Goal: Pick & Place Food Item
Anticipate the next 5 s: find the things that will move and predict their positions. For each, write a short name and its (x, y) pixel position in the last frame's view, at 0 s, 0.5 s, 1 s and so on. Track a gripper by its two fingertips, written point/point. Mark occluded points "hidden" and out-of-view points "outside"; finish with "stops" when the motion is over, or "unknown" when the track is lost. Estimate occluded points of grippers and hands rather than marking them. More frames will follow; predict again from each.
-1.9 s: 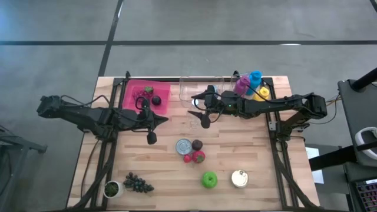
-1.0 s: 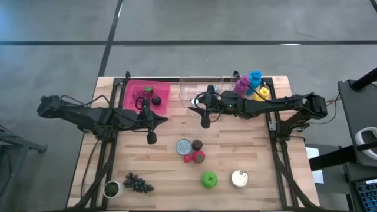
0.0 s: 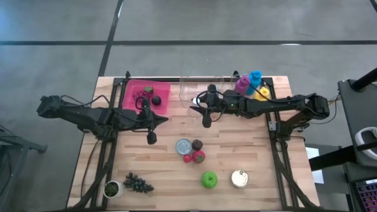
clear bottle with white cap: (195, 112) (209, 108) (224, 101) (238, 94) (253, 87) (251, 90) (249, 92) (247, 95) (246, 96) (246, 98) (246, 100)
robot's right gripper: (190, 106)/(192, 100) (206, 99)/(208, 93) (230, 85)/(233, 80) (245, 79)/(249, 75) (252, 74)/(257, 71) (251, 75)/(256, 72) (249, 78)/(254, 75) (247, 82)/(252, 79) (246, 85)/(251, 82) stops

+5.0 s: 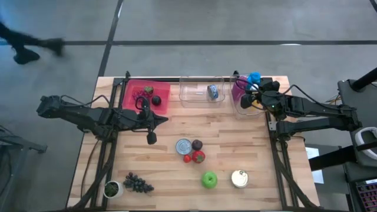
robot's left gripper: (168, 119)/(168, 119) (168, 119)/(168, 119) (168, 119)/(168, 119) (168, 119)/(168, 119) (168, 119)/(168, 119) (170, 126)/(170, 126) (176, 136)/(176, 136) (180, 143)/(180, 143) (179, 141)/(179, 141) stops
robot's right gripper: (244, 86)/(252, 82) (244, 82)/(253, 77) (242, 87)/(249, 80) (235, 106)/(239, 96) (224, 133)/(226, 122) (218, 145)/(218, 135) stops

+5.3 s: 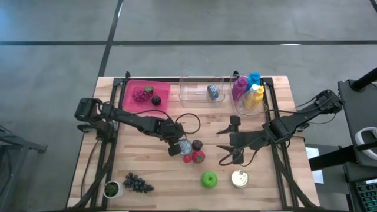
tin can with teal label: (184, 147) (184, 147) (184, 147) (184, 146) (183, 146) (184, 145) (181, 142) stops
robot's right gripper: (217, 146)/(217, 135) (217, 146)/(217, 135) (217, 146)/(216, 135) (217, 146)/(216, 135) (217, 146)/(216, 135) (217, 146)/(216, 135) (217, 146)/(216, 135) (217, 146)/(216, 135) (212, 142)/(213, 132) (206, 138)/(207, 129) (205, 138)/(206, 129)

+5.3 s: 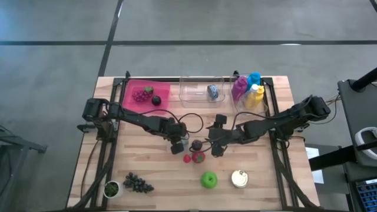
tin can with teal label: (183, 139) (190, 132) (194, 130) (194, 127) (196, 126) (198, 125) (199, 125) stops
robot's left gripper: (180, 139)/(180, 139) (188, 134)/(188, 134) (191, 131)/(191, 131) (192, 130)/(192, 130) (195, 129)/(195, 129) (197, 128)/(197, 128) (197, 128)/(197, 128) (197, 128)/(197, 128) (197, 128)/(197, 128) (194, 128)/(194, 128) (187, 128)/(187, 128)
robot's right gripper: (205, 138)/(206, 129) (205, 138)/(206, 129) (203, 137)/(204, 128) (202, 134)/(205, 125) (204, 133)/(207, 125) (205, 133)/(208, 125) (201, 134)/(204, 126) (200, 131)/(205, 124) stops

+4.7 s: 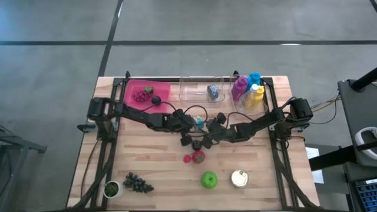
dark purple round fruit: (197, 145) (197, 145) (197, 145) (197, 145) (197, 145) (197, 145) (197, 145) (197, 145) (193, 144) (188, 146) (187, 148)
robot's left gripper: (192, 128)/(192, 128) (185, 129)/(185, 129) (176, 127)/(176, 127) (173, 126)/(173, 126) stops

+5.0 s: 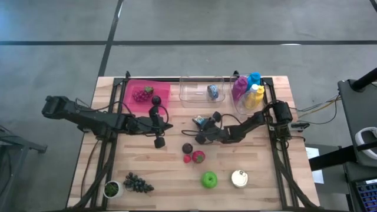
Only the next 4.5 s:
tin can with teal label: (200, 122) (200, 122) (202, 109) (204, 95) (207, 93) (209, 90) (206, 88) (203, 86) (198, 88) (197, 90)
robot's right gripper: (197, 123)/(200, 119) (196, 123)/(199, 119) (199, 111)/(203, 107) (201, 96)/(204, 93) (202, 93)/(206, 90) (203, 88)/(206, 86) (202, 83)/(205, 81) (199, 83)/(203, 82) (196, 87)/(199, 86) (194, 88)/(198, 86)

